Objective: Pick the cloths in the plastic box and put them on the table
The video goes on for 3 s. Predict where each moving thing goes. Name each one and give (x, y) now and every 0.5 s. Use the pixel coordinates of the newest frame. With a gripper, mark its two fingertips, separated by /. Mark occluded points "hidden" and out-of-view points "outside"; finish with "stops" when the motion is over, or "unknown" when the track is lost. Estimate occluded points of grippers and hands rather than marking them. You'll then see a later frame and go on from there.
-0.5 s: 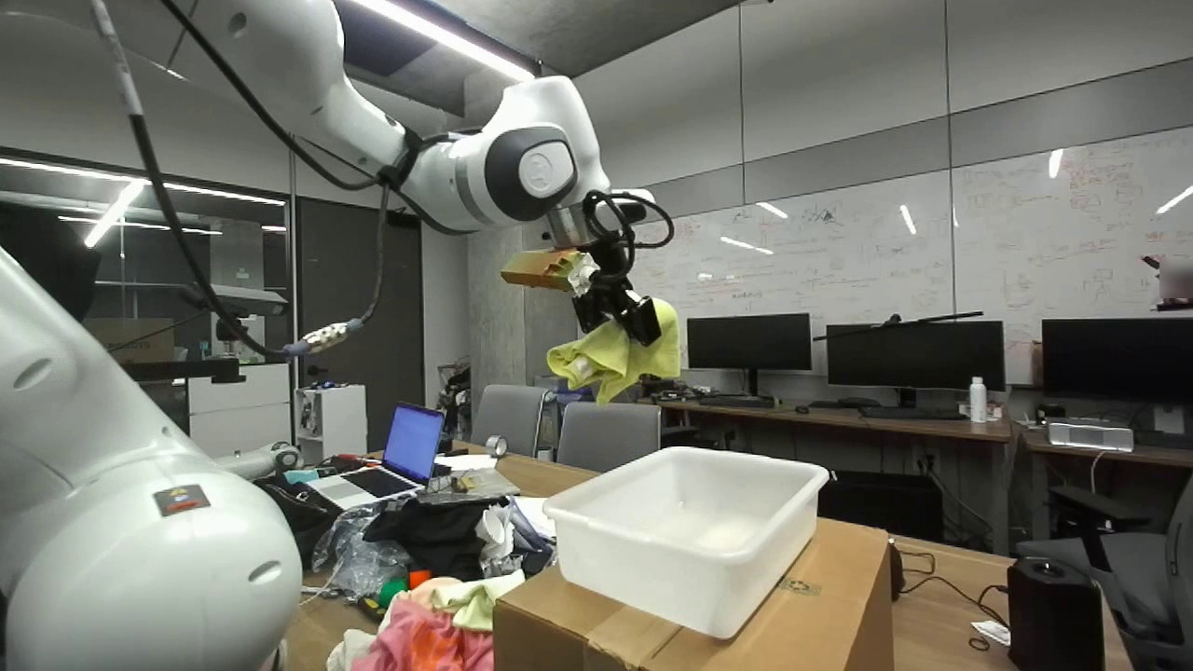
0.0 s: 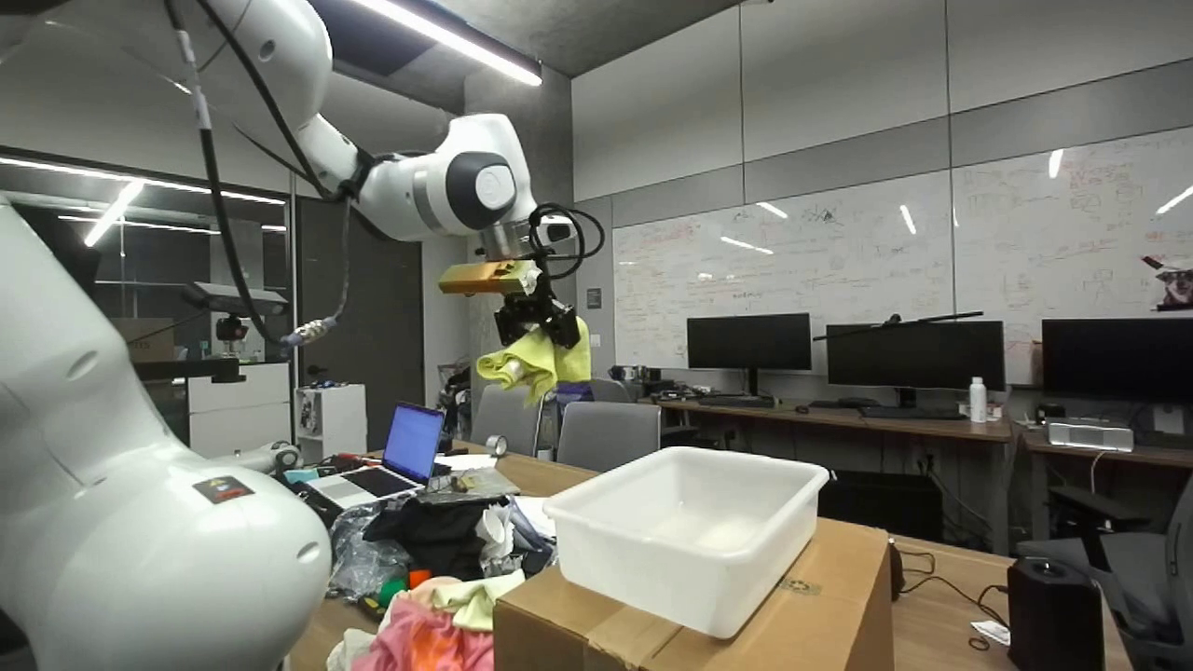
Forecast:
yellow cloth: (539, 358) (492, 367) (471, 381) (491, 566) (496, 615) stops
gripper: (550, 364)/(547, 364) (489, 376)/(486, 376) (474, 379)/(469, 380) (503, 381)/(469, 386) (538, 383)/(488, 389) (571, 404)/(518, 410) (577, 413)/(525, 413)

